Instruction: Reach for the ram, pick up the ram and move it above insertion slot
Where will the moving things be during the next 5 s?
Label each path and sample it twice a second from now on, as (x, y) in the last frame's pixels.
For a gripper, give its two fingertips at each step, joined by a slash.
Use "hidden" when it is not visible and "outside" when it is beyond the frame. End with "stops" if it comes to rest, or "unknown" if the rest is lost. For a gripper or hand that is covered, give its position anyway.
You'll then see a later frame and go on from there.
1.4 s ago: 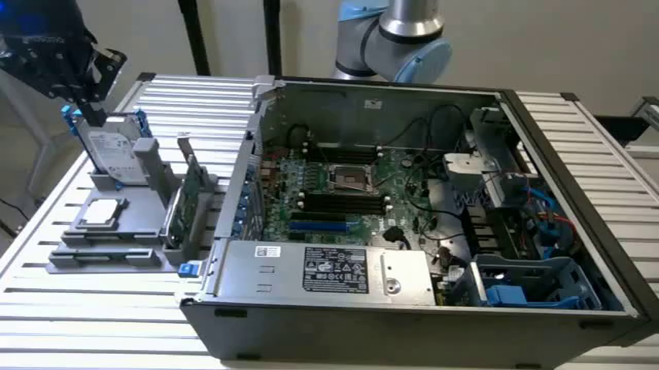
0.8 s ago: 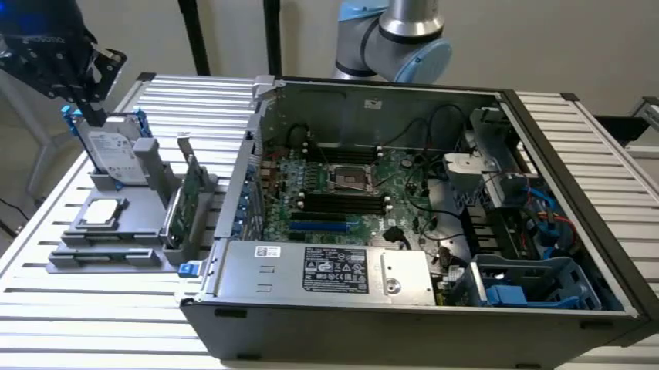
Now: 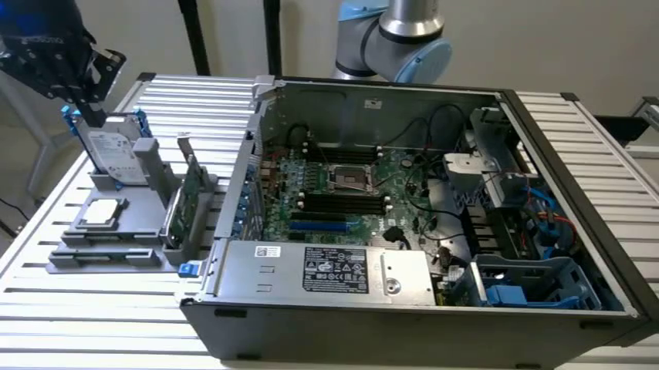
gripper: (104, 123)/(103, 123) (93, 127)/(92, 127) (75, 132)/(75, 132) (62, 138)/(62, 138) (56, 142)/(55, 142) stops

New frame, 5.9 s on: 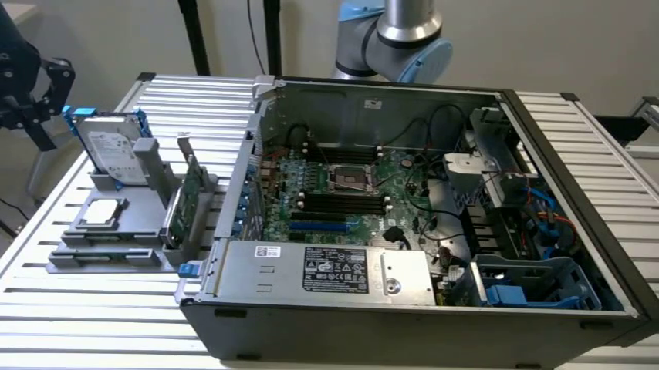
gripper: (51, 146)/(51, 146) (51, 147)/(50, 147) (51, 148)/(50, 148) (51, 149)/(51, 150) (52, 151)/(51, 152) (52, 153)/(52, 153) (53, 155)/(53, 155) (54, 156)/(54, 157) stops

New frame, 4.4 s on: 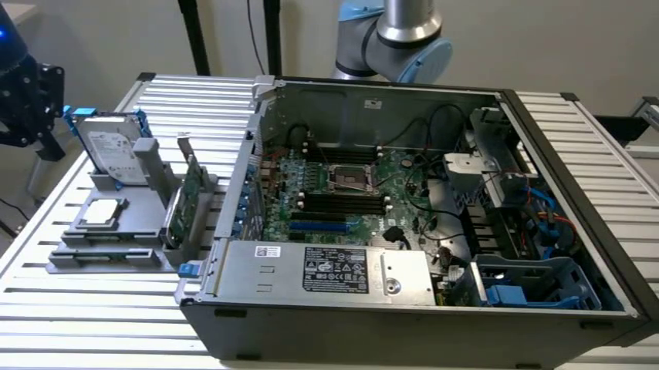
gripper: (57, 158)/(56, 159) (58, 159)/(57, 160) (58, 160)/(58, 160) (60, 160)/(60, 161) (61, 159)/(59, 163) (65, 156)/(55, 172) (68, 162)/(56, 182) (71, 169)/(59, 189) (75, 177)/(63, 197) (77, 187)/(66, 207) (80, 196)/(69, 217)

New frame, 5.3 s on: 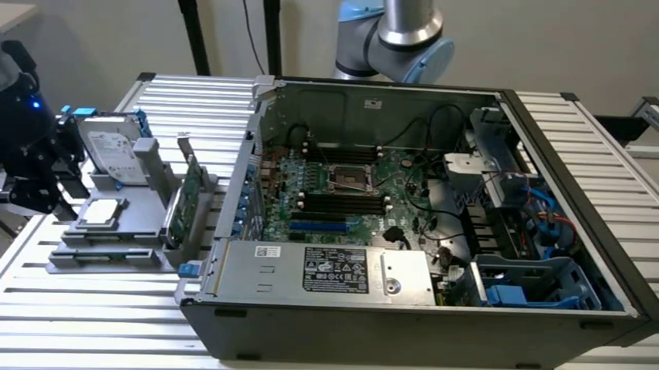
gripper: (83, 200)/(72, 221) (87, 206)/(77, 227) (90, 212)/(80, 233) (92, 217)/(83, 238) (94, 222)/(85, 243) (96, 227)/(87, 248) (98, 232)/(90, 254) (101, 237)/(92, 258) (103, 241)/(95, 262) (106, 244)/(98, 265) (109, 248)/(102, 269)

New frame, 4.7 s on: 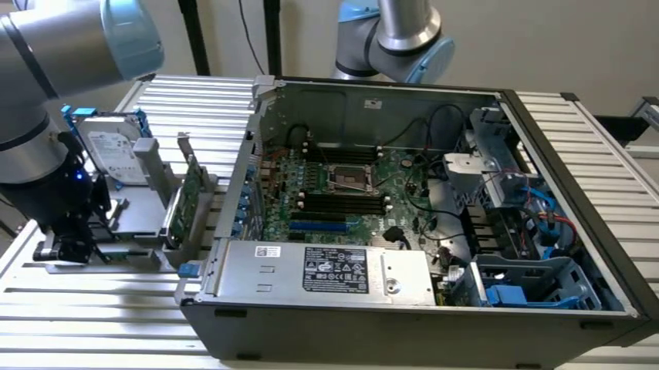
gripper: (107, 246)/(100, 267) (111, 249)/(103, 270) (112, 250)/(105, 271) (112, 251)/(105, 272) (112, 256)/(108, 268) stops

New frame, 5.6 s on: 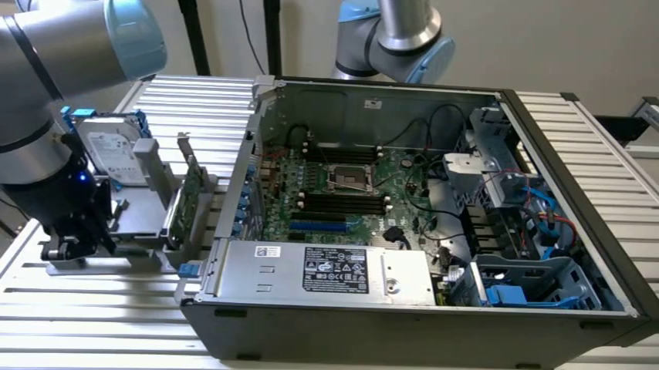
green RAM stick: (100, 251) (95, 244) (89, 237) (84, 231) (82, 224) (85, 216) (90, 206) (96, 193) (103, 179) (109, 166) (113, 158)
gripper: (108, 256)/(108, 258) (104, 250)/(103, 252) (98, 240)/(97, 242) (93, 233)/(92, 235) (91, 227)/(90, 229) (96, 219)/(95, 221) (104, 208)/(103, 210) (113, 195)/(112, 197) (123, 182)/(123, 184) (135, 167)/(134, 169) (147, 155)/(146, 158)

